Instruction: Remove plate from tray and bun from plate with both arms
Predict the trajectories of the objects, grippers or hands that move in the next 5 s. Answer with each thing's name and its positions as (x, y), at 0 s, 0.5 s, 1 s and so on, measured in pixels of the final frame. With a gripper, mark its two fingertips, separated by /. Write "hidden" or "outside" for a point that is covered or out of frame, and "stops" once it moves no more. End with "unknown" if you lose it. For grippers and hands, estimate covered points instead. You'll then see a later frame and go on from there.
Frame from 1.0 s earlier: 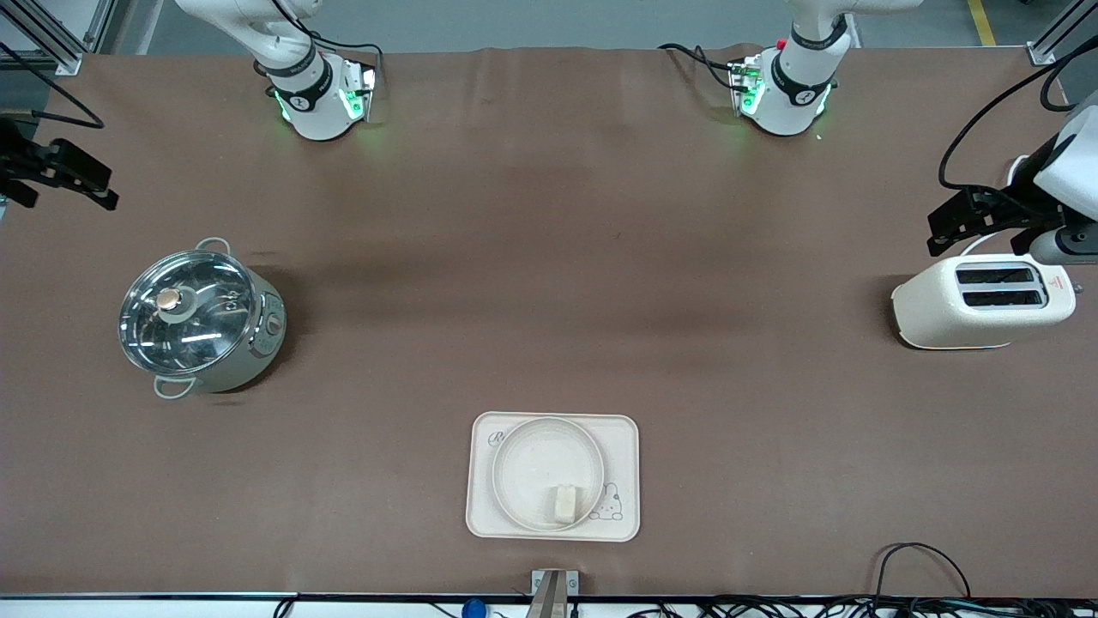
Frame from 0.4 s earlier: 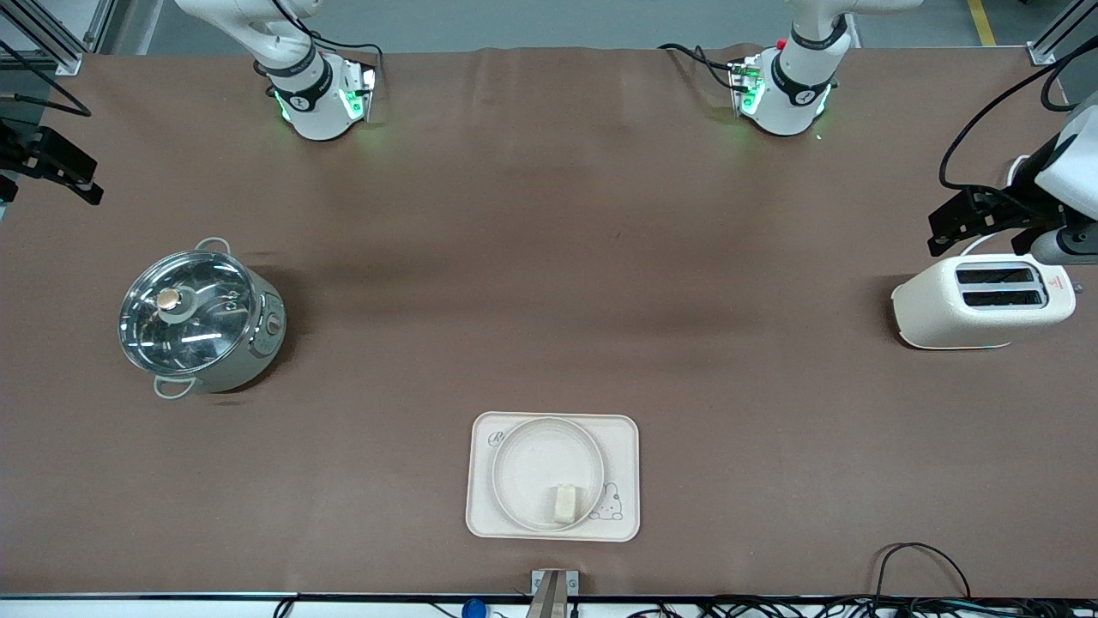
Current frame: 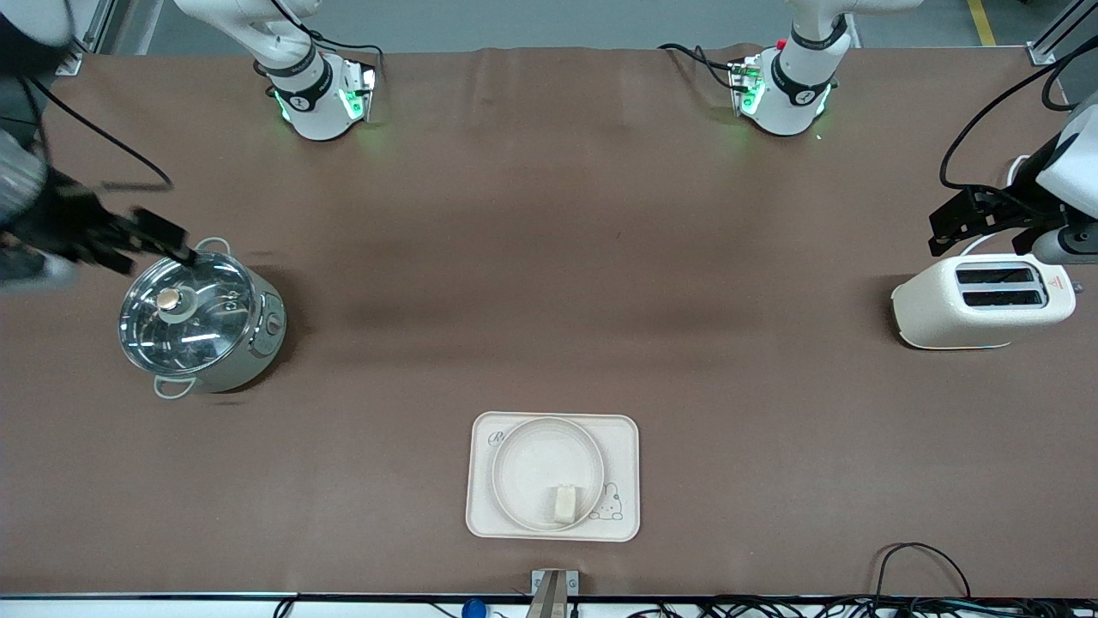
round cream plate: (549, 474) (549, 474) (549, 474) (549, 474) (549, 474) (544, 470) (564, 465) (582, 409) (556, 351) (556, 337) (557, 340)
small white bun: (564, 503) (564, 503) (564, 503) (564, 503) (564, 503) (561, 500) (586, 498) (607, 439) (582, 378) (577, 359) (560, 351)
robot's left gripper: (936, 250)/(1013, 249) (934, 251)/(1011, 250) (932, 253)/(1009, 252) (932, 253)/(1008, 252) (932, 253)/(1008, 252) (932, 253)/(1008, 252) (932, 253)/(1008, 252) (931, 253)/(1007, 252) (892, 244)/(960, 243) (747, 275)/(805, 269) (638, 320)/(690, 314)
robot's right gripper: (143, 275)/(202, 269) (336, 377)/(377, 381) (462, 429)/(500, 442) (477, 450)/(511, 462) (485, 458)/(501, 463) (492, 462)/(497, 464) (506, 464)/(508, 464) (539, 409)/(540, 409) (503, 345)/(504, 345) (507, 340)/(509, 340) (494, 344)/(523, 343)

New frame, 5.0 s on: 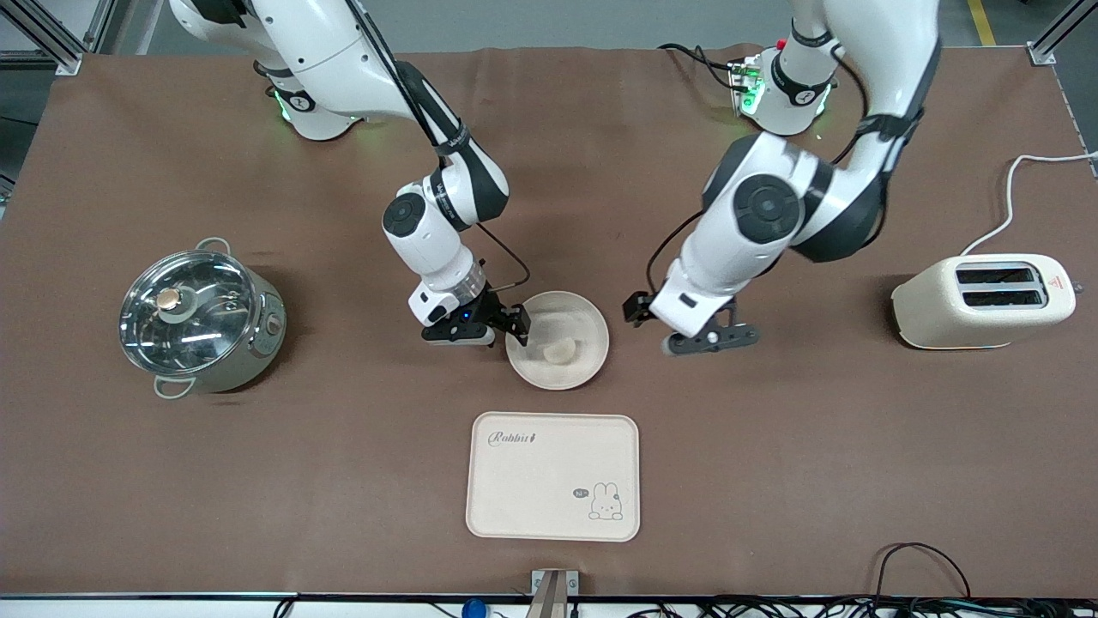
small white bun: (559, 350) (559, 350) (559, 350) (559, 350) (559, 350) (572, 364) (655, 390) (760, 396) (817, 392) (849, 390) (849, 390)
robot's left gripper: (635, 322)/(687, 316) (578, 344)/(626, 339) (542, 354)/(585, 349) (533, 351)/(569, 347) (547, 355)/(553, 354) (562, 363)/(564, 362) (659, 396)/(662, 396) (785, 387)/(788, 387) (786, 379)/(814, 383) (865, 351)/(923, 359) (927, 271)/(1002, 278)
robot's right gripper: (493, 344)/(523, 343) (441, 338)/(482, 342) (235, 330)/(283, 330) (58, 223)/(126, 223) (25, 201)/(97, 204) (42, 207)/(115, 207) (49, 209)/(122, 208) (55, 212)/(129, 210) stops

